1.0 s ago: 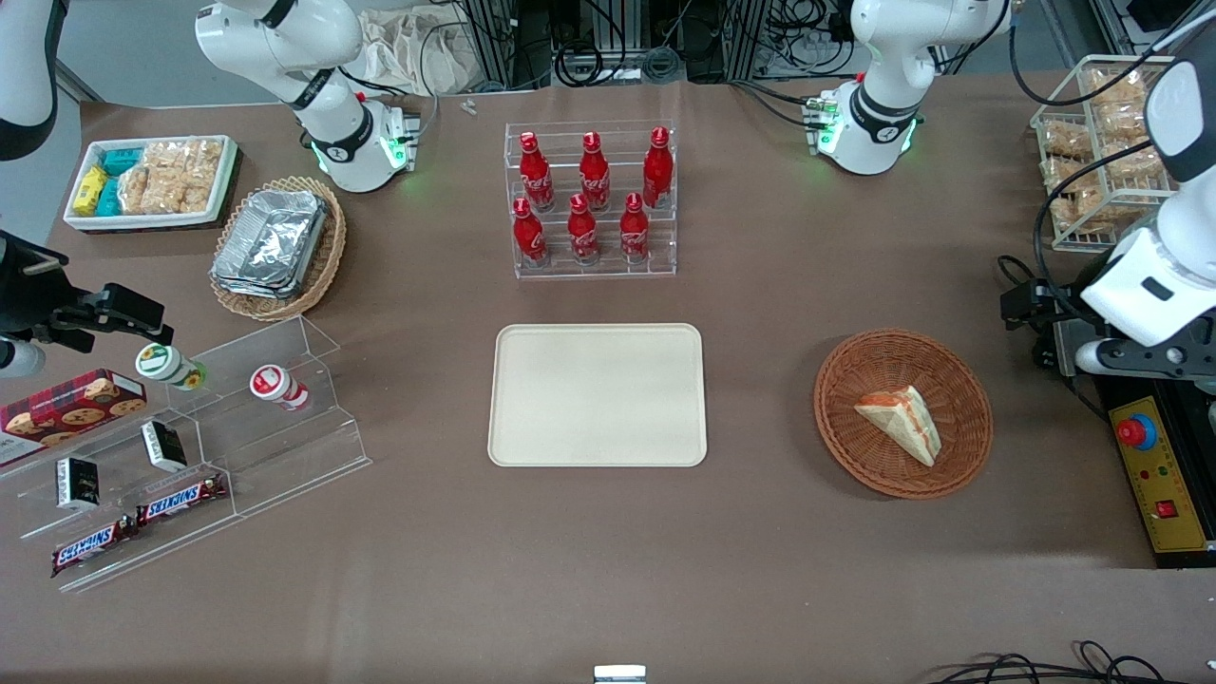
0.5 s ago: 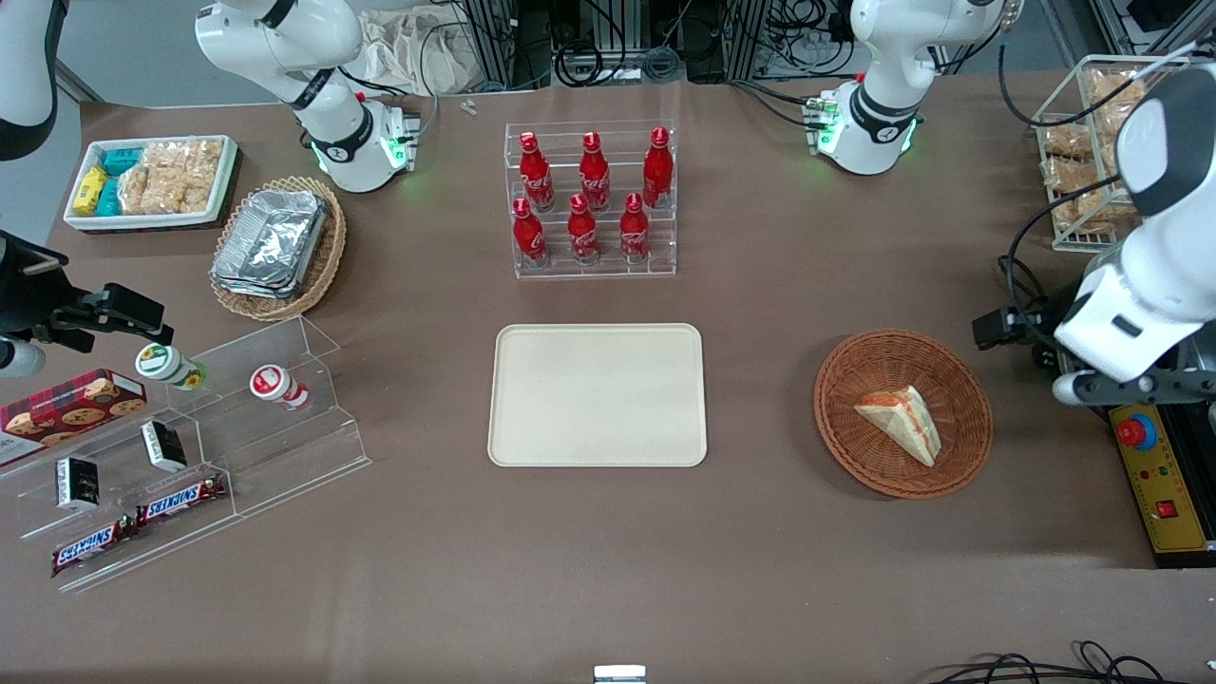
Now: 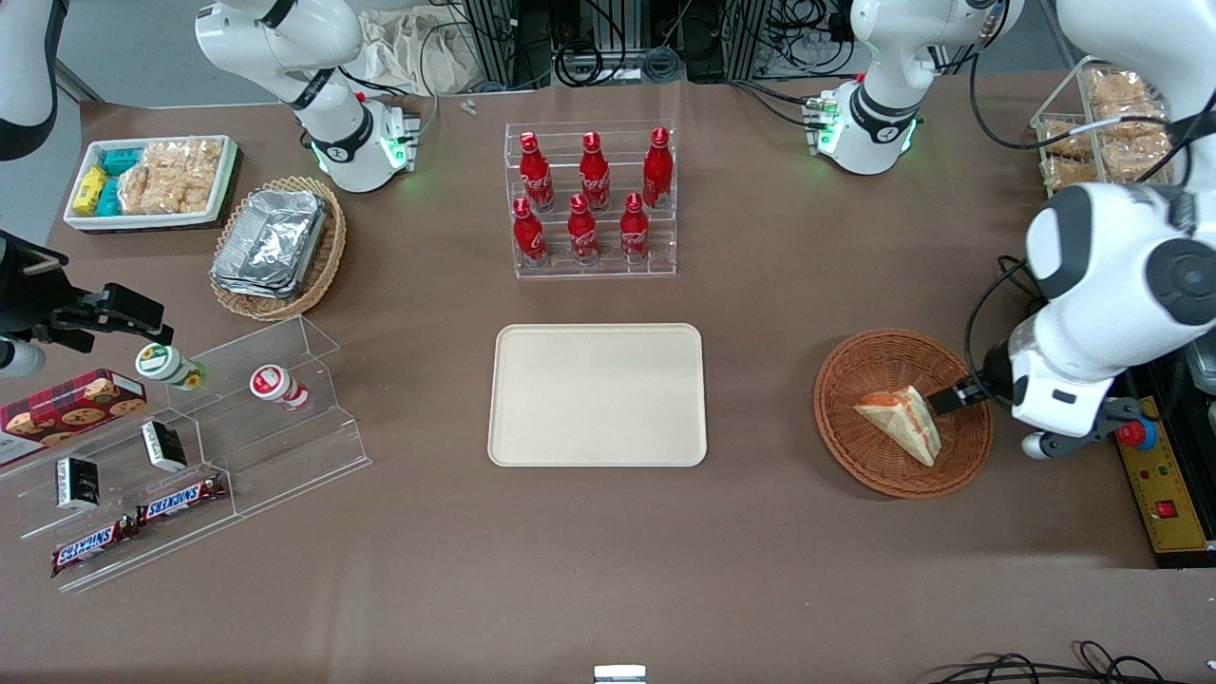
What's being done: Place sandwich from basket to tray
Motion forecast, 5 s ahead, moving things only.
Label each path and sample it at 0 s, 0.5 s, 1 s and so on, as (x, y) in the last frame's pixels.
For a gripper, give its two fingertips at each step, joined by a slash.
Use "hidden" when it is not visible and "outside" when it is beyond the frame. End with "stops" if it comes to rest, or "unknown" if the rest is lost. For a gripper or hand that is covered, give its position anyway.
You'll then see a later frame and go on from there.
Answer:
triangular sandwich: (904, 420) (904, 420) (904, 420) (907, 425) (912, 433) (972, 417) (896, 418) (722, 416) (670, 415) stops
gripper: (940, 416)/(992, 389) (920, 427)/(948, 383) (906, 427)/(932, 384) (896, 424)/(916, 389) (905, 431)/(912, 415) (972, 410)/(980, 400) (880, 397)/(893, 392) (704, 397)/(715, 395) (669, 394)/(680, 393) (659, 395)/(683, 392) (693, 417)/(752, 400)

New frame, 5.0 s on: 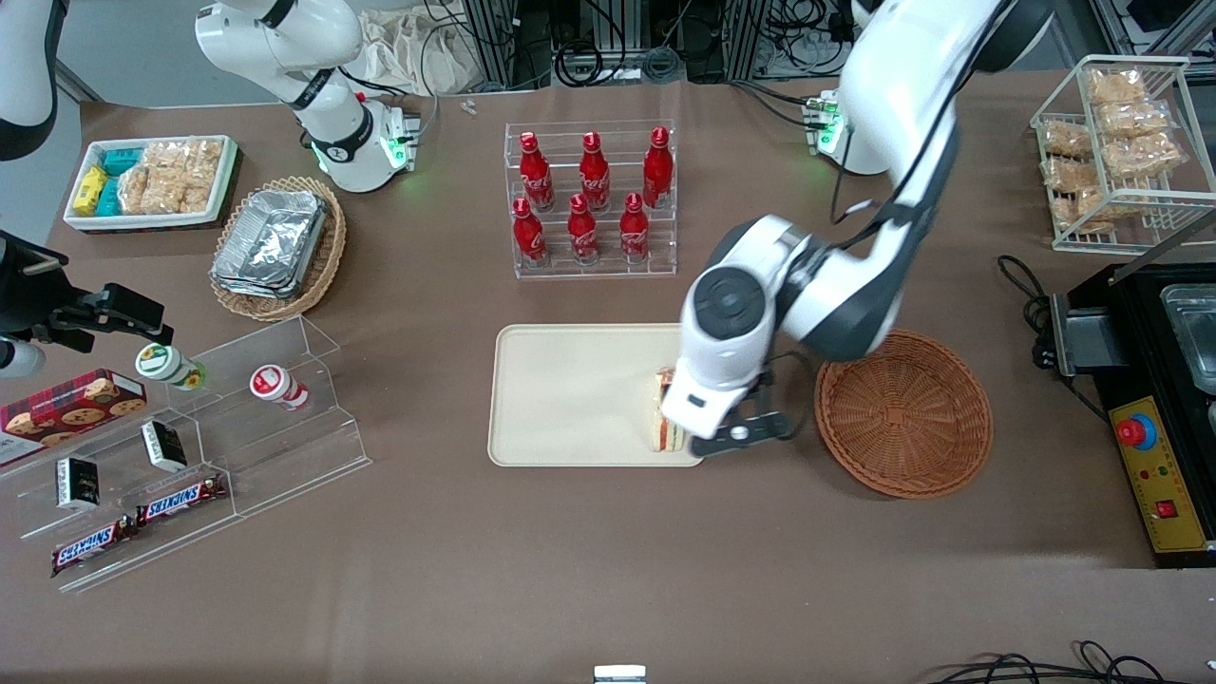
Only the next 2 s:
gripper: (685, 416)/(742, 400) (810, 402)/(875, 381) (968, 379)/(1039, 364) (1052, 361)/(1125, 352) (1032, 344)/(1105, 341)

